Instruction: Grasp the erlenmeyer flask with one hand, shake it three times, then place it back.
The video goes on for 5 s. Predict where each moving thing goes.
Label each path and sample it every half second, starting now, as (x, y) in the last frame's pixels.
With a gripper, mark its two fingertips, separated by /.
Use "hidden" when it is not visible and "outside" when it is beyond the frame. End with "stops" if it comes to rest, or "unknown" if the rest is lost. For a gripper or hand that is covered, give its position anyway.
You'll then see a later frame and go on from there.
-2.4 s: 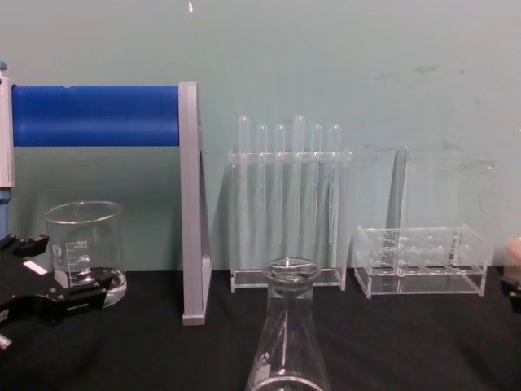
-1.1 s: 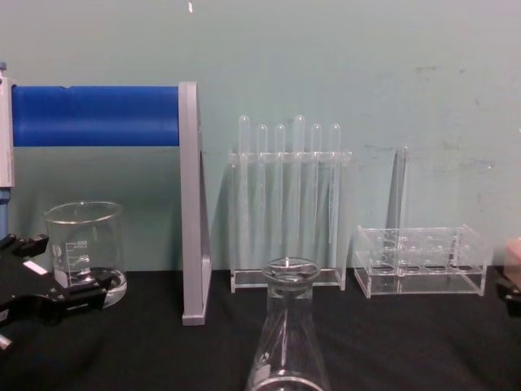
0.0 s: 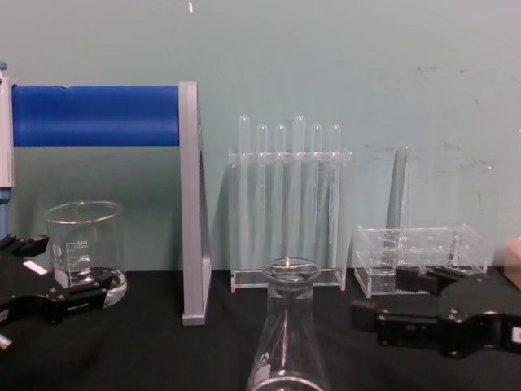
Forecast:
glass erlenmeyer flask: (289, 352) (289, 352) (289, 352) (289, 352) (289, 352) (289, 351) (291, 349) (297, 324) (309, 272) (311, 257) (309, 260)
robot's right gripper: (355, 308)/(398, 273) (313, 317)/(355, 279) (288, 318)/(330, 277) (266, 314)/(307, 275) (255, 309)/(298, 271) (259, 305)/(295, 274) (269, 297)/(288, 280) (274, 276)/(294, 261) (294, 203)/(315, 191) (295, 191)/(317, 179) (294, 194)/(316, 182)

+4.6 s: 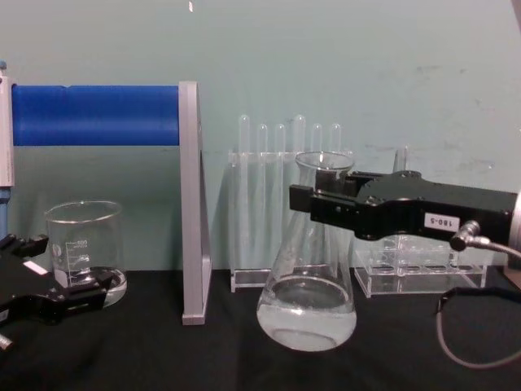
glass erlenmeyer flask: (311, 257) (309, 261) (275, 283) (239, 313) (223, 326) (253, 287) (332, 234) (381, 227) (355, 237) (295, 264) (251, 302)
robot's right gripper: (295, 190)/(317, 179) (294, 195)/(315, 183) (264, 208)/(286, 194) (214, 234)/(235, 213) (197, 248)/(217, 224) (229, 212)/(252, 195) (319, 175)/(346, 165) (379, 171)/(408, 165) (345, 176)/(372, 169) (277, 190)/(303, 179) (232, 225)/(252, 205)

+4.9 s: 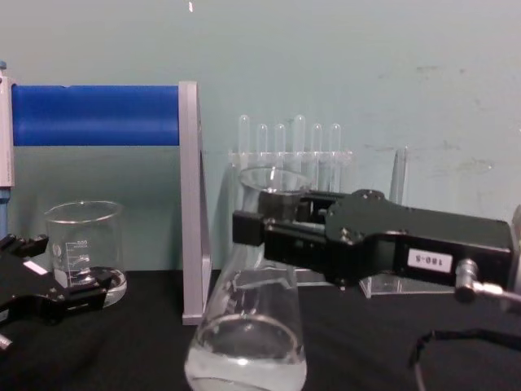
glass erlenmeyer flask: (252, 296) (244, 324) (261, 301) (300, 268) (343, 251) (364, 241) (303, 265) (257, 304) (238, 325) (275, 290) (323, 256)
robot's right gripper: (239, 216)/(260, 198) (222, 246)/(239, 221) (232, 231)/(252, 210) (317, 188)/(343, 178) (368, 179)/(397, 173) (352, 184)/(380, 178) (280, 197)/(307, 186) (230, 226)/(253, 207) (210, 260)/(229, 233) (254, 211)/(277, 197) (339, 183)/(367, 177)

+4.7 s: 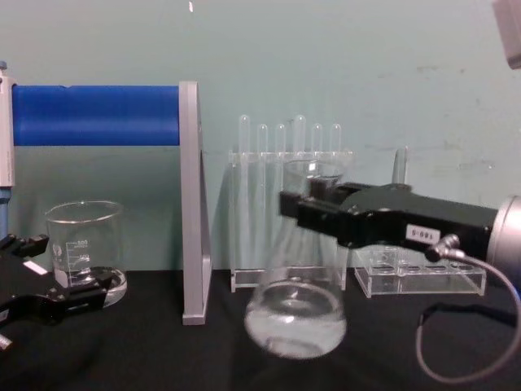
glass erlenmeyer flask: (300, 263) (339, 251) (379, 239) (348, 247) (305, 264) (289, 274) (281, 289) (275, 311) (273, 330) (271, 341) (273, 350)
robot's right gripper: (293, 195)/(318, 186) (364, 181)/(392, 177) (385, 179)/(414, 177) (335, 186)/(362, 180) (287, 198)/(312, 187) (273, 205)/(297, 192) (267, 227)/(291, 211) (256, 257)/(280, 239) (255, 274)/(279, 256) (254, 287)/(277, 269) (254, 297)/(278, 279)

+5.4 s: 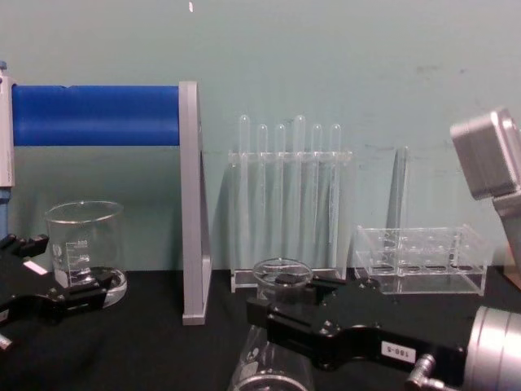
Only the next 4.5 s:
robot's right gripper: (253, 302)/(277, 283) (253, 302)/(277, 283) (241, 311)/(289, 273) (248, 312)/(299, 271) (312, 342)/(351, 290) (388, 261)/(442, 231) (420, 248)/(488, 228) (414, 271)/(480, 249) stops

